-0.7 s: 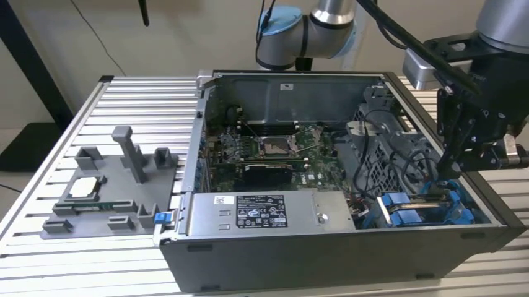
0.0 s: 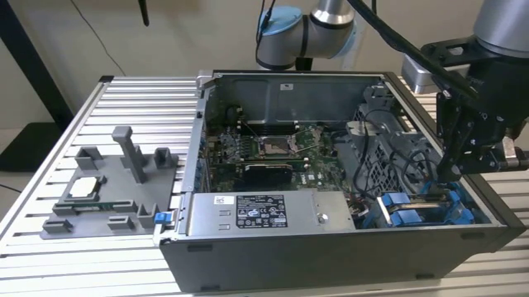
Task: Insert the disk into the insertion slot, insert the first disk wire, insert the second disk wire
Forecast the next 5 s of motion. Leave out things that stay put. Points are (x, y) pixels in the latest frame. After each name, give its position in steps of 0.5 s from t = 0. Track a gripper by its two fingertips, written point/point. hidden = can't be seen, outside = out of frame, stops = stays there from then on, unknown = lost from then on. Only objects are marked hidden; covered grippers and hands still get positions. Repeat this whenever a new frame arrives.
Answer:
gripper: (447, 175)/(447, 175) (448, 179)/(448, 179) (446, 181)/(446, 181) (438, 180)/(438, 180) (432, 175)/(432, 175) (431, 174)/(431, 174) (431, 177)/(431, 177) (430, 181)/(430, 181) (427, 185)/(427, 185) stops

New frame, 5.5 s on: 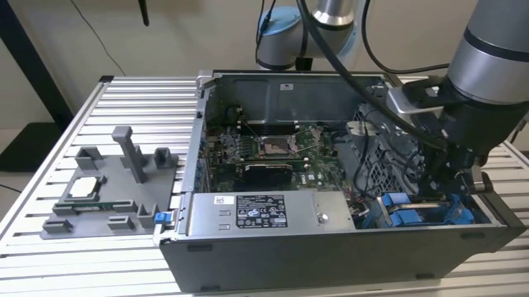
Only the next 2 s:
gripper: (427, 188)/(427, 188) (426, 189)/(426, 189) (426, 191)/(426, 191) (415, 164)/(441, 214) (422, 153)/(450, 204)

